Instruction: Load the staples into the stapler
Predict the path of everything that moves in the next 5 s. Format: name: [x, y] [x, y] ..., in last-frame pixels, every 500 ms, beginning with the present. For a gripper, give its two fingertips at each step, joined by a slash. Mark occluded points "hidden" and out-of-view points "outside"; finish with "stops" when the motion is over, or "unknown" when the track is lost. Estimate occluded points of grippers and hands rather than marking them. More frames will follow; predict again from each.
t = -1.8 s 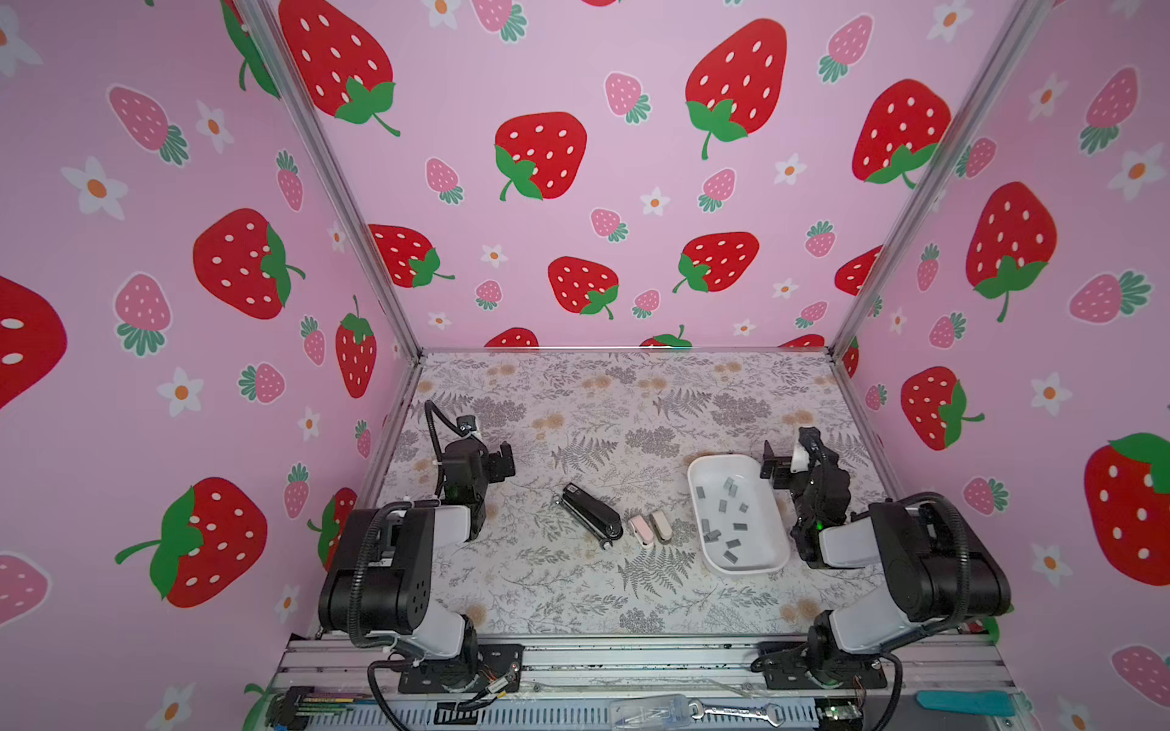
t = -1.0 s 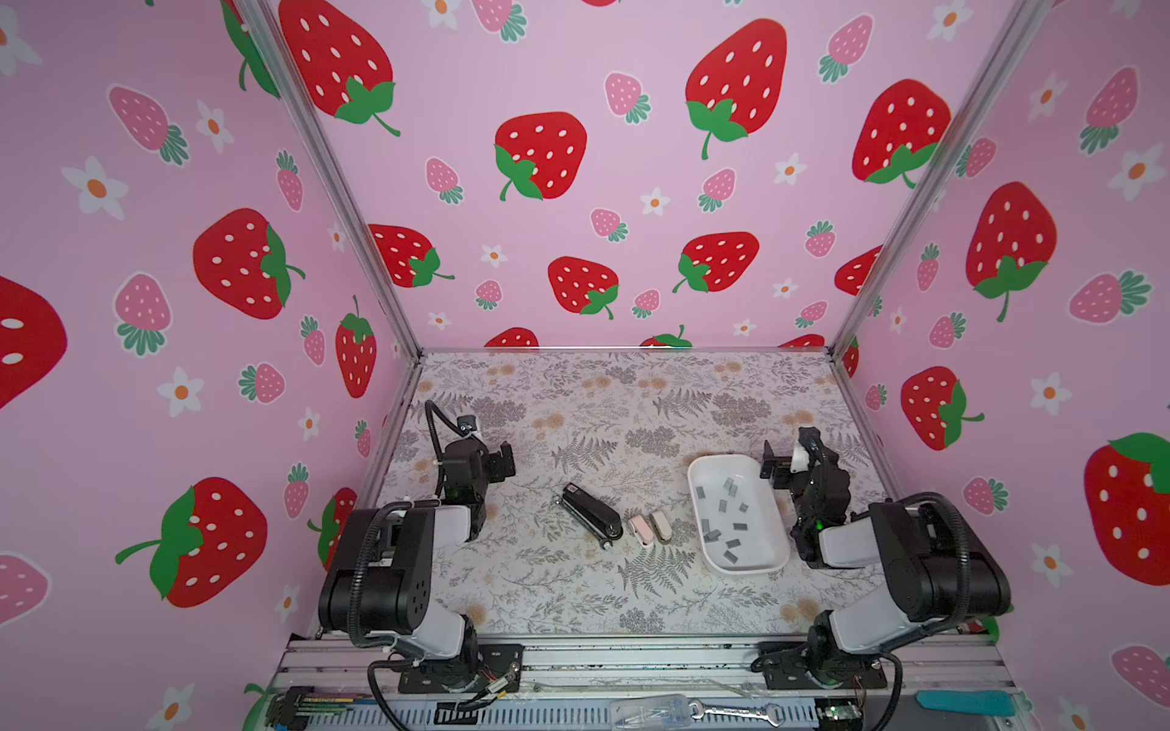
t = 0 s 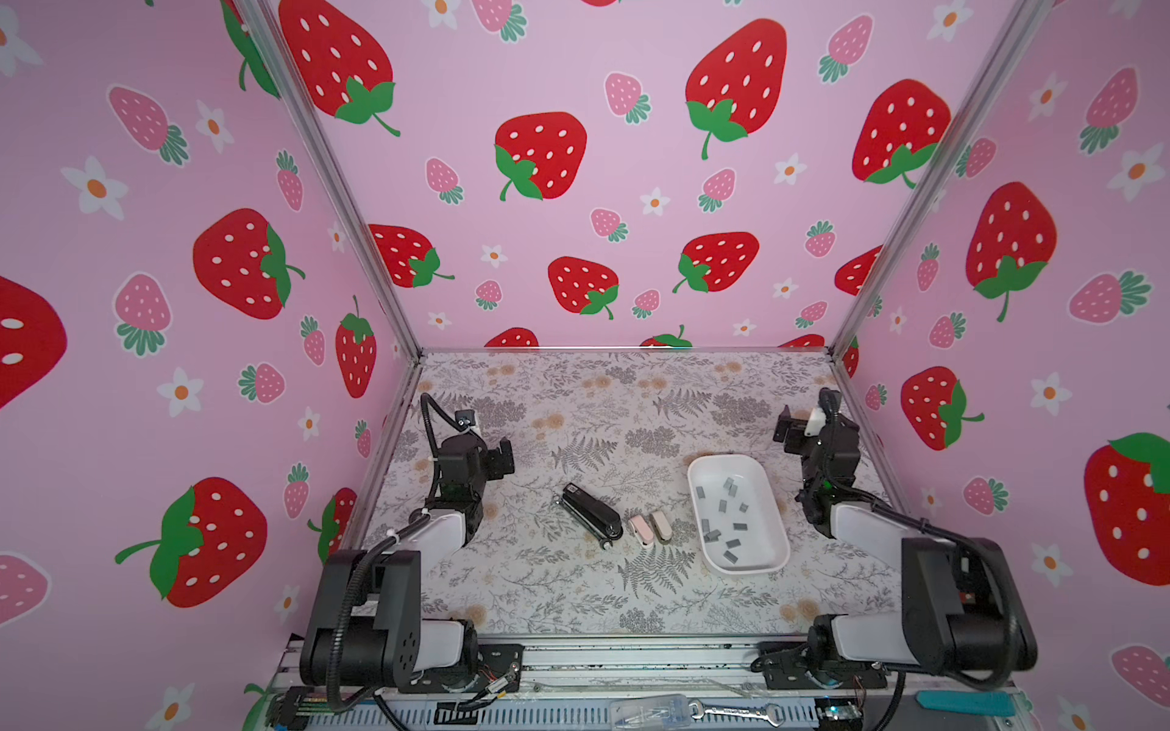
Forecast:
robot's left gripper: [462, 445]/[506, 441] [470, 428]/[516, 423] [480, 415]/[522, 406] [616, 428]/[649, 466] [641, 458]/[653, 504] [670, 484]/[672, 521] [674, 491]/[673, 525] [675, 500]/[673, 532] [674, 508]/[671, 540] stops
robot's right gripper: [787, 408]/[836, 415] [801, 410]/[839, 428] [765, 441]/[796, 446] [745, 448]/[775, 446] [743, 457]/[775, 462] [747, 455]/[780, 460] stops

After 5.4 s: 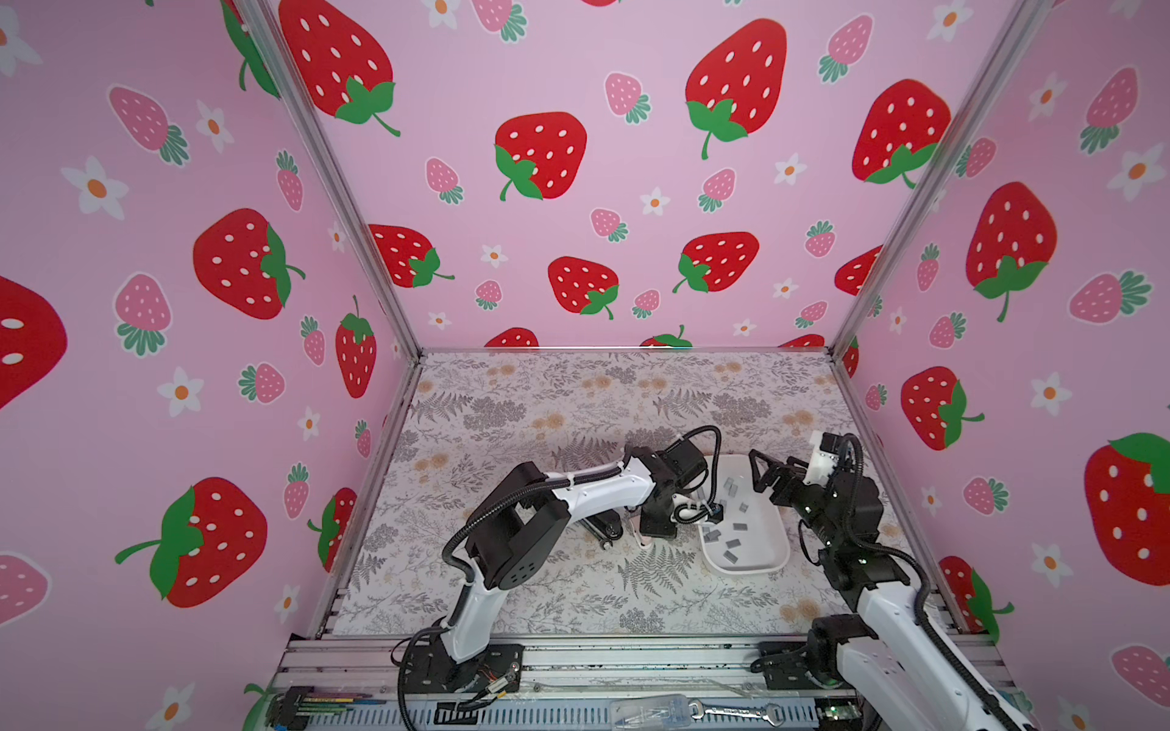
robot's left gripper: [668, 516]/[666, 538] [672, 518]/[670, 540] [675, 516]/[673, 533] [674, 519]/[673, 534] [664, 496]/[664, 507] [634, 472]/[641, 483] [642, 479]/[648, 490] stops
robot's right gripper: [751, 453]/[786, 460] [750, 453]/[785, 460] [750, 453]/[785, 460] [750, 453]/[785, 460] [745, 454]/[772, 454] [683, 480]/[701, 469] [649, 488]/[663, 477] stops

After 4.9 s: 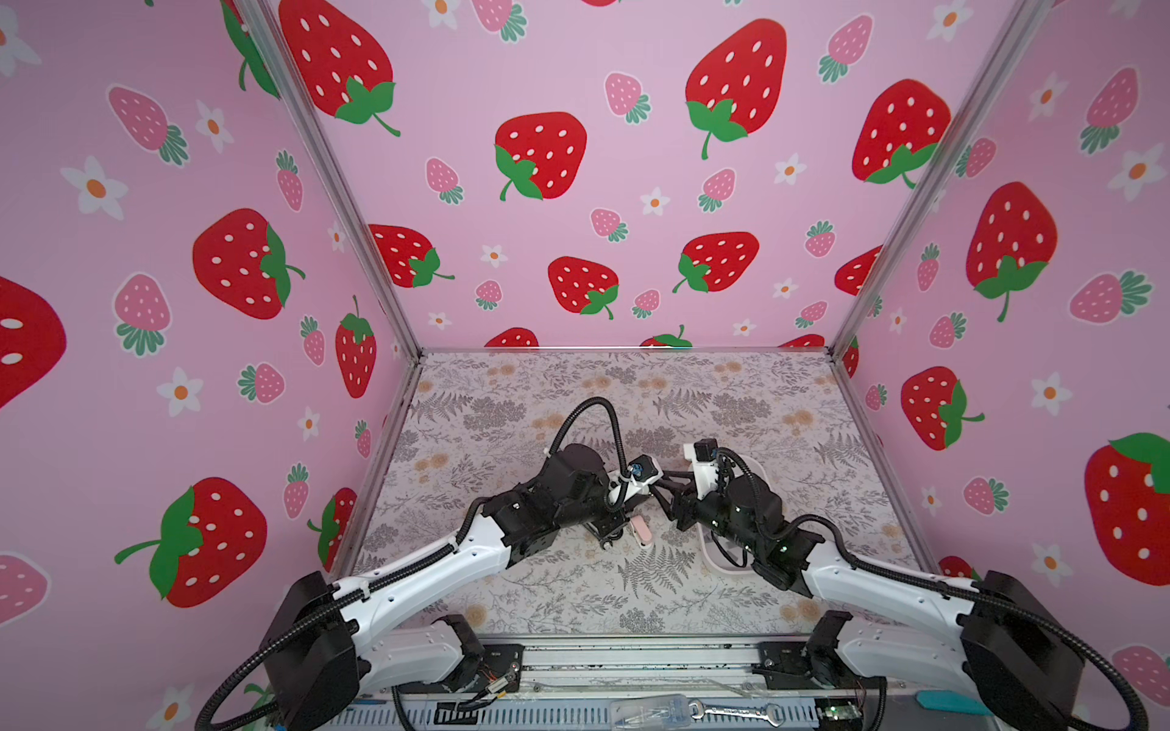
beige mini stapler: [640, 488] [636, 486] [626, 486] [616, 486] [618, 499] [627, 519] [633, 532] [633, 532] [633, 532] hidden hidden
robot's left gripper: [642, 486]/[648, 498] [641, 482]/[647, 494] [644, 474]/[649, 487] [629, 469]/[636, 481] [635, 493]/[639, 507] [646, 520]/[647, 535] [646, 522]/[647, 538] [646, 524]/[646, 539] [607, 484]/[625, 526] [530, 496]/[570, 517] [515, 493]/[558, 506]
robot's right gripper: [647, 483]/[660, 476] [645, 483]/[658, 476] [635, 497]/[647, 488] [664, 494]/[685, 476] [651, 548]/[665, 502] [628, 556]/[633, 517] [622, 546]/[625, 524] [617, 544]/[619, 528] [629, 514]/[637, 502] [639, 494]/[650, 487] [656, 490]/[667, 484]

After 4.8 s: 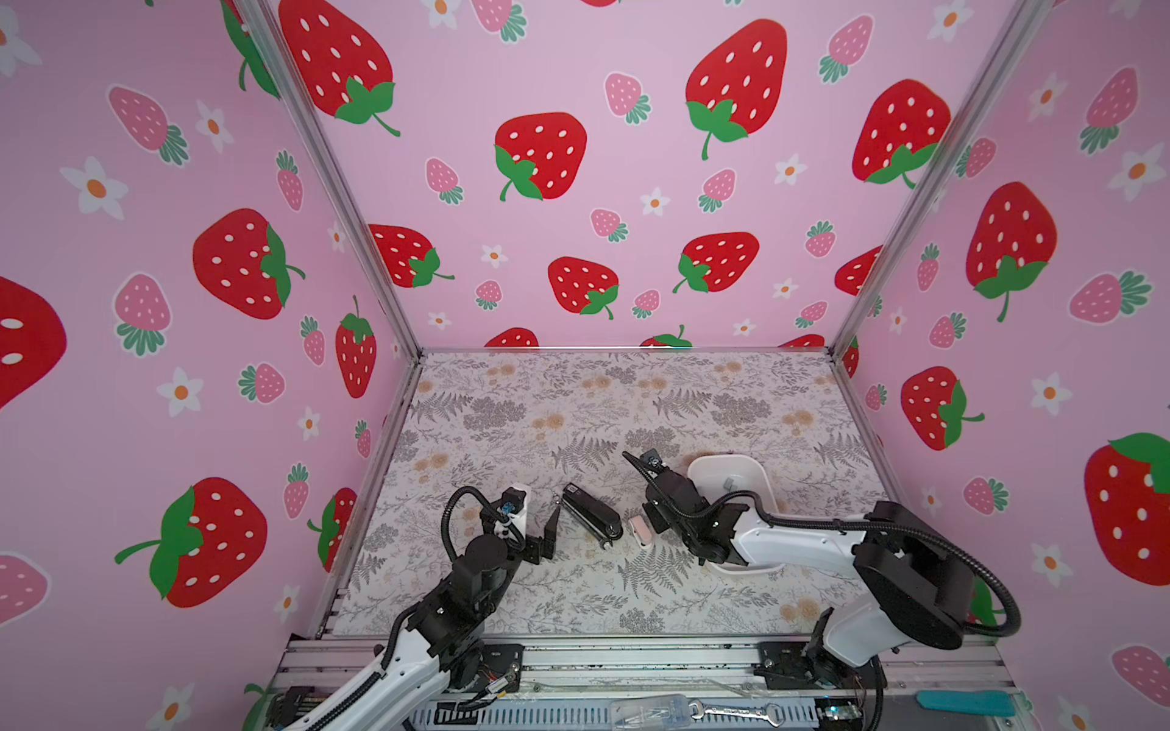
robot's left gripper: [515, 494]/[558, 508] [523, 500]/[563, 514] [526, 498]/[566, 512] [527, 497]/[569, 512] [536, 496]/[578, 516] [578, 482]/[609, 516] [621, 505]/[630, 546] [647, 534]/[640, 567] [656, 523]/[644, 554] [653, 521]/[643, 543] [651, 527]/[647, 537]
robot's right gripper: [651, 490]/[662, 484] [651, 488]/[662, 482] [638, 486]/[648, 480] [631, 486]/[643, 478] [630, 482]/[652, 468] [672, 470]/[704, 455] [708, 473]/[745, 462] [714, 475]/[752, 465] stops

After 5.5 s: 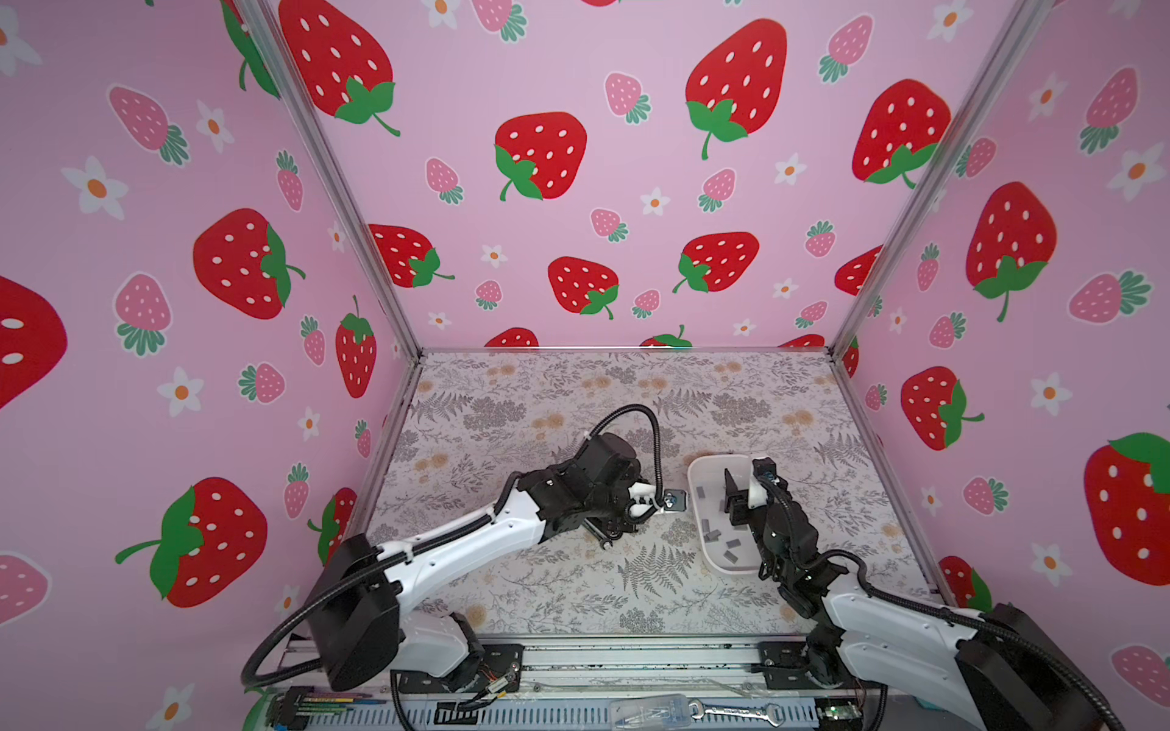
robot's right gripper: [727, 471]/[759, 466] [714, 470]/[743, 462] [681, 495]/[700, 480] [665, 509]/[680, 494] [662, 507]/[677, 492] [654, 501]/[670, 487] [654, 499]/[669, 486] [652, 495]/[667, 482] [652, 497]/[666, 485] [653, 497]/[668, 485] [668, 492]/[686, 478]

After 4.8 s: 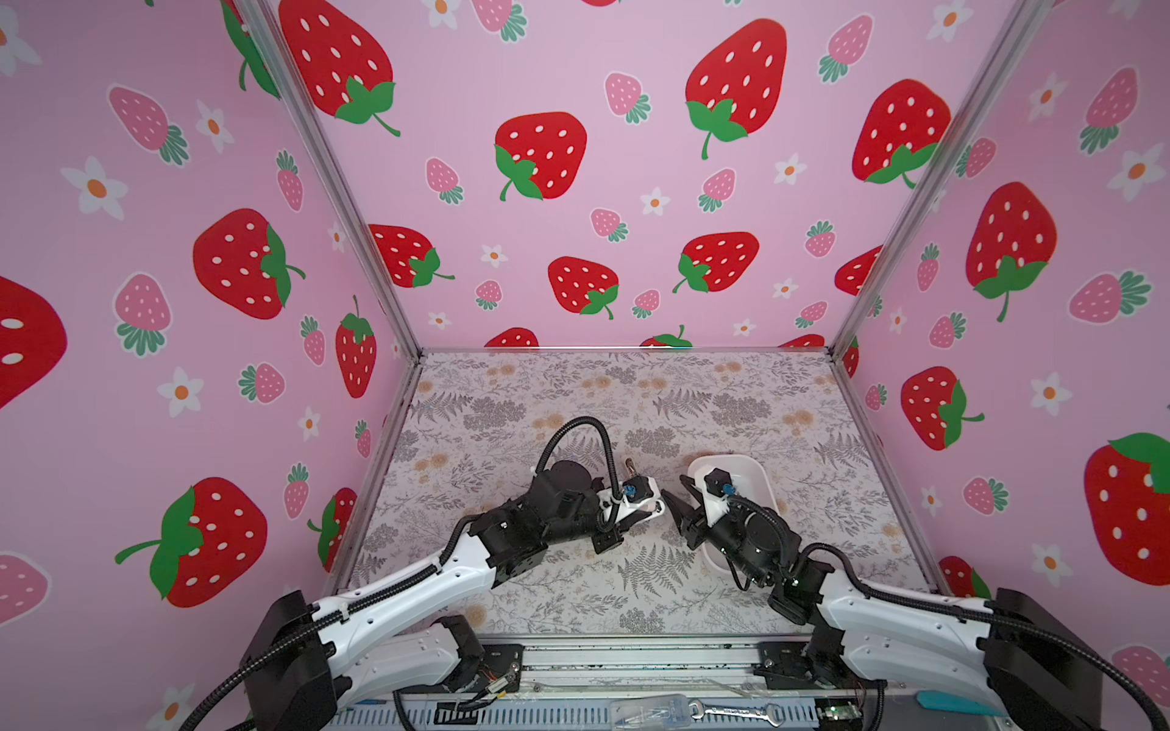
pink mini stapler: [642, 514] [641, 515] [639, 515] [638, 514] [638, 509] [636, 512] [635, 520] [637, 535] [636, 541] [643, 534] [651, 526]
robot's left gripper: [645, 501]/[650, 514] [646, 501]/[650, 514] [639, 506]/[643, 519] [645, 503]/[649, 516] [652, 494]/[657, 507] [643, 495]/[648, 508] [645, 511]/[648, 524] [653, 529]/[653, 544] [654, 536]/[654, 551] [654, 538]/[653, 553] [615, 482]/[639, 533]
robot's right gripper: [662, 492]/[679, 479] [664, 499]/[681, 482] [648, 515]/[661, 498] [634, 532]/[645, 514] [624, 530]/[635, 510] [639, 538]/[655, 509] [639, 551]/[662, 503] [627, 560]/[639, 520] [628, 558]/[632, 537] [628, 556]/[631, 540] [639, 536]/[646, 523]

